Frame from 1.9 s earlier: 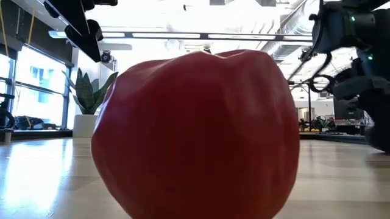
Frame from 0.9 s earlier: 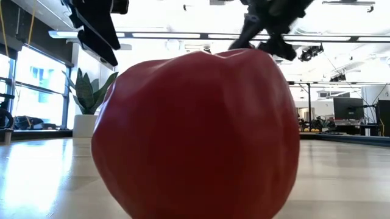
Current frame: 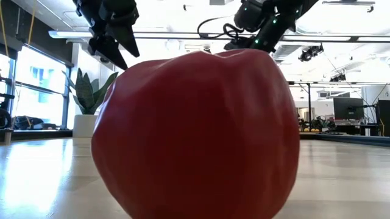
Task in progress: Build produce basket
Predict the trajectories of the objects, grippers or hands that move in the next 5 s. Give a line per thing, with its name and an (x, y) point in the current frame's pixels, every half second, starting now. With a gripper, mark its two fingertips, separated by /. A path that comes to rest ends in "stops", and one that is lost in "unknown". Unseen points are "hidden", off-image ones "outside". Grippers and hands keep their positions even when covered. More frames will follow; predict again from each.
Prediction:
robot's left gripper: (128, 70)/(140, 60) (128, 70)/(140, 61) (125, 72)/(138, 62) (118, 69)/(124, 51) (89, 61)/(81, 32) (79, 56)/(65, 25) (73, 57)/(68, 23) (68, 55)/(65, 19) stops
robot's right gripper: (227, 86)/(236, 90) (227, 89)/(239, 93) (228, 74)/(240, 80) (232, 58)/(244, 71) (247, 35)/(264, 57) (266, 14)/(283, 43) outside/(272, 5) outside outside outside (194, 1)/(184, 49)

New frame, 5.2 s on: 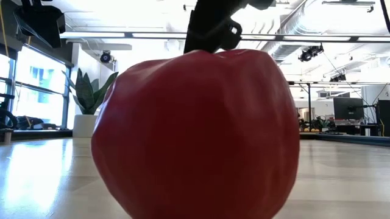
robot's left gripper: (69, 56)/(65, 20) (69, 56)/(64, 20) (69, 56)/(64, 20) (68, 56)/(63, 20) (68, 56)/(63, 20) (68, 56)/(63, 20) (75, 56)/(71, 23) (105, 54)/(116, 33) (119, 57)/(137, 45) (125, 60)/(144, 53) (124, 63)/(144, 56)
robot's right gripper: (196, 35)/(186, 72) (199, 92)/(190, 111) (190, 123)/(187, 133) (184, 141)/(187, 147) (189, 145)/(195, 150) (173, 105)/(186, 114) (161, 58)/(176, 70) (168, 55)/(179, 61) (172, 62)/(182, 68) (168, 74)/(180, 80) (162, 68)/(172, 75)

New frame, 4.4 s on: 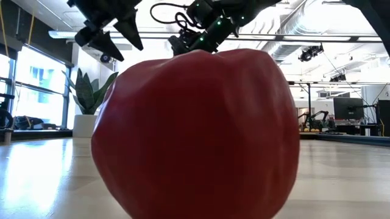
robot's left gripper: (124, 60)/(143, 52) (124, 62)/(144, 56) (124, 63)/(144, 57) (122, 70)/(140, 57) (77, 68)/(97, 44) (2, 70)/(19, 36) outside outside outside outside (9, 134)/(18, 127)
robot's right gripper: (168, 74)/(180, 80) (162, 68)/(172, 76) (164, 69)/(176, 77) (160, 65)/(173, 79) (147, 53)/(163, 75) (130, 32)/(151, 65) (124, 23)/(149, 60) (126, 26)/(152, 62) (127, 26)/(153, 63) (140, 44)/(168, 73) (147, 52)/(173, 75)

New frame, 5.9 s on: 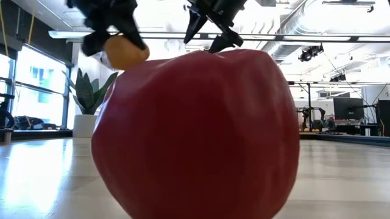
yellow-brown potato: (126, 52) (150, 50) (165, 54) (171, 62) hidden hidden hidden hidden hidden hidden hidden
robot's left gripper: (137, 66)/(147, 56) (162, 56)/(171, 45) (165, 54)/(174, 46) (176, 74)/(186, 64) (172, 70)/(184, 59) (158, 59)/(166, 43) (146, 53)/(152, 33) (130, 60)/(135, 36) (124, 56)/(125, 28) (122, 56)/(123, 29) (110, 66)/(119, 43)
robot's right gripper: (186, 43)/(206, 58) (191, 51)/(210, 63) (199, 59)/(217, 68) (205, 65)/(223, 72) (207, 65)/(224, 73) (200, 52)/(219, 66) (200, 27)/(221, 52) outside/(228, 30) outside outside outside

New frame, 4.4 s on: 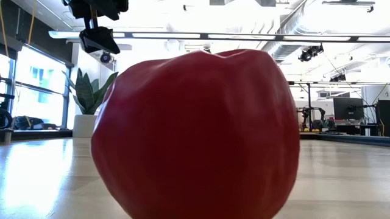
red tomato: (196, 139) (196, 139) (196, 139) (196, 139) (196, 139) (194, 138) (188, 115) (179, 77) (175, 68) (173, 63) (181, 75)
robot's left gripper: (122, 56)/(123, 29) (115, 63)/(122, 39) (102, 69)/(114, 47) (100, 70)/(112, 48) (99, 70)/(112, 48) (99, 71)/(112, 49) (99, 71)/(111, 49) (100, 70)/(110, 48) (100, 69)/(104, 47) (99, 69)/(101, 48) (96, 71)/(96, 52)
robot's right gripper: outside outside outside outside outside/(146, 56) (274, 183)/(163, 146) (220, 164)/(174, 149) (147, 60)/(166, 87) (145, 55)/(167, 66) (165, 64)/(180, 66) (181, 76)/(191, 76)

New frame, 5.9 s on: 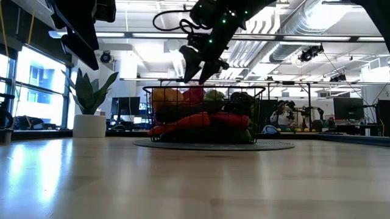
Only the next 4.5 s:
robot's left gripper: (100, 72)/(103, 57) (98, 72)/(101, 56) (82, 68)/(82, 43) (57, 44)/outside (45, 31)/outside (43, 48)/outside (37, 95)/outside (33, 143)/outside (36, 173)/outside (55, 165)/outside
robot's right gripper: (186, 82)/(199, 83) (188, 74)/(203, 79) (184, 54)/(202, 64) (173, 36)/(195, 53) (168, 22)/(193, 45) (166, 13)/(192, 40) (166, 13)/(193, 40) (166, 13)/(193, 40) (167, 12)/(194, 40) (175, 15)/(202, 39)

